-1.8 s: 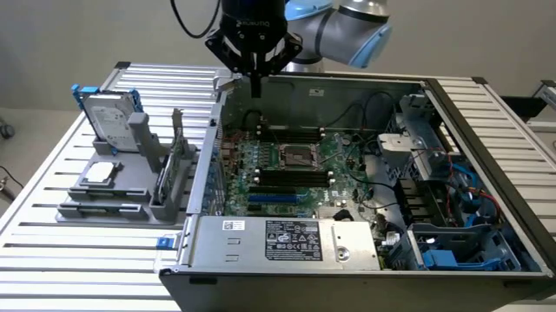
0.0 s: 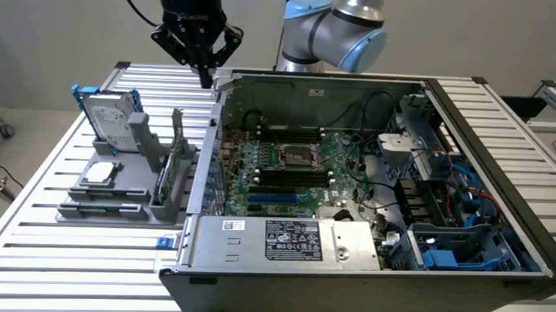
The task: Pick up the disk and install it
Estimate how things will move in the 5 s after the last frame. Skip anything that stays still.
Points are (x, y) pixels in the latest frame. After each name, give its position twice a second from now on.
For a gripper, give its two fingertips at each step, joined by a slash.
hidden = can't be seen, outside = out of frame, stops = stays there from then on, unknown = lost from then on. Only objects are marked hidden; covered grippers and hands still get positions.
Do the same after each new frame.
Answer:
gripper: (211, 88)/(210, 88) (197, 87)/(197, 87) (185, 86)/(185, 86) (172, 85)/(171, 85) (158, 83)/(158, 83) (145, 81)/(144, 81) (132, 80)/(131, 80) (119, 78)/(119, 78) (107, 77)/(107, 77) (95, 76)/(94, 76) (91, 75)/(91, 75)

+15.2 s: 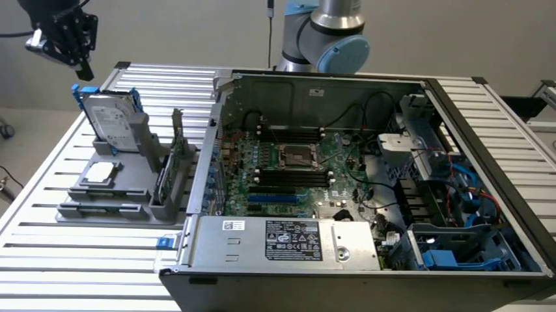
gripper: (88, 80)/(88, 81) (89, 80)/(89, 80) (89, 79)/(89, 80) (89, 79)/(89, 79) (89, 78)/(89, 78) (88, 76)/(86, 79) (90, 73)/(83, 82) (91, 72)/(81, 87) (92, 75)/(80, 92) (94, 80)/(82, 96) (95, 84)/(84, 101)

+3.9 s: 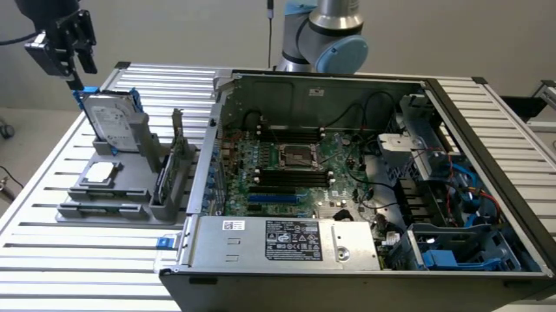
gripper: (92, 74)/(80, 91) (93, 79)/(82, 95) (95, 83)/(84, 100) (97, 88)/(86, 104) (99, 92)/(88, 108) (100, 96)/(90, 112) (102, 100)/(92, 116) stops

